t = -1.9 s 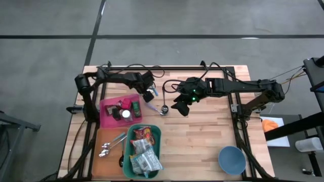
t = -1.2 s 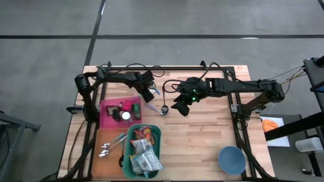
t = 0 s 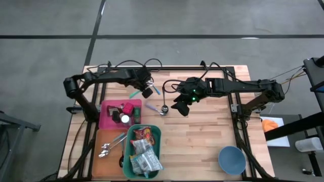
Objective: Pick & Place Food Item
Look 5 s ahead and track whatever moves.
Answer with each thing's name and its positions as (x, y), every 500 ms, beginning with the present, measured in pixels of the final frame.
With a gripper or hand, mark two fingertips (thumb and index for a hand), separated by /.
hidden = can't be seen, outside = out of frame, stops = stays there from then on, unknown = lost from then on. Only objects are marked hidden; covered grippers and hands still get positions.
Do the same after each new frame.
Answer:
green-handled spoon: (141, 89) (133, 85) (122, 95) (114, 113) (111, 132) (110, 150) (115, 149) stops
robot's left gripper: (146, 87)/(146, 87) (140, 79)/(140, 79) (125, 86)/(125, 86) (117, 104)/(118, 104) (110, 127)/(110, 127) (112, 142)/(112, 142) (117, 144)/(117, 144) (115, 144)/(120, 144) (115, 138)/(120, 139) (131, 114)/(135, 115) (148, 89)/(152, 90)

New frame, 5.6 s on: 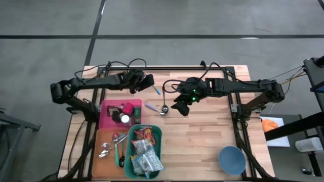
robot's left gripper: (149, 86)/(153, 84) (148, 87)/(152, 85) (151, 85)/(156, 83) (156, 87)/(161, 85) (150, 83)/(155, 83) (148, 87)/(153, 85) (152, 88)/(156, 87) (151, 87)/(155, 85) (153, 88)/(158, 87) (150, 86)/(155, 84) (150, 83)/(154, 82)
robot's right gripper: (171, 107)/(174, 102) (171, 107)/(174, 102) (171, 107)/(174, 102) (171, 107)/(174, 102) (171, 107)/(174, 102) (171, 102)/(174, 97) (171, 102)/(174, 97) (171, 97)/(175, 92) (172, 96)/(176, 91) (172, 96)/(177, 90) (173, 93)/(177, 88)

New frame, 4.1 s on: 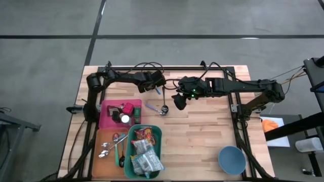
iridescent blue-handled spoon: (152, 84) (152, 84) (152, 85) (153, 86) (154, 89) (154, 90) (151, 85) (145, 81) hidden hidden hidden
robot's left gripper: (153, 88)/(157, 87) (150, 85)/(154, 83) (150, 83)/(154, 82) (153, 85)/(154, 85) (155, 89)/(156, 89) (155, 88)/(155, 88) (152, 82)/(153, 82) (141, 77)/(142, 77) (128, 91)/(128, 91) (112, 117)/(112, 117) (106, 133)/(106, 133)

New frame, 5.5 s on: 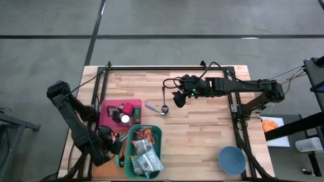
robot's left gripper: (112, 144)/(112, 144) (117, 145)/(118, 145) (116, 144)/(120, 145) (114, 142)/(119, 144) (119, 127)/(123, 128) (132, 110)/(136, 111) (147, 103)/(151, 103) (151, 107)/(155, 105) (155, 106)/(161, 103) (155, 108)/(159, 104) (155, 111)/(159, 107)

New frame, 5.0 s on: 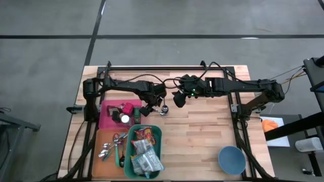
lavender-handled spoon: (155, 109) (155, 109) (155, 109) (155, 109) (155, 109) (155, 108) (146, 107) (132, 107) (118, 118) (109, 135) (108, 144)
robot's left gripper: (155, 111)/(159, 107) (154, 112)/(158, 108) (155, 112)/(157, 109) (156, 111)/(156, 110) (156, 111)/(156, 110) (156, 109)/(156, 109) (153, 103)/(154, 103) (138, 102)/(139, 102) (118, 118)/(119, 118) (109, 134)/(110, 135) (111, 148)/(112, 148)

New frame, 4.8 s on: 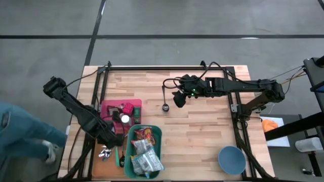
person's hand: outside outside outside outside outside (104, 21)/(109, 26) (141, 15)/(144, 21) outside outside outside outside
robot's left gripper: (109, 143)/(110, 144) (113, 149)/(113, 149) (111, 147)/(117, 147) (108, 145)/(116, 145) (117, 123)/(123, 121) (129, 109)/(134, 108) (140, 95)/(145, 94) (142, 82)/(143, 89) (124, 88)/(124, 96) (118, 92)/(117, 100) (126, 98)/(126, 106)

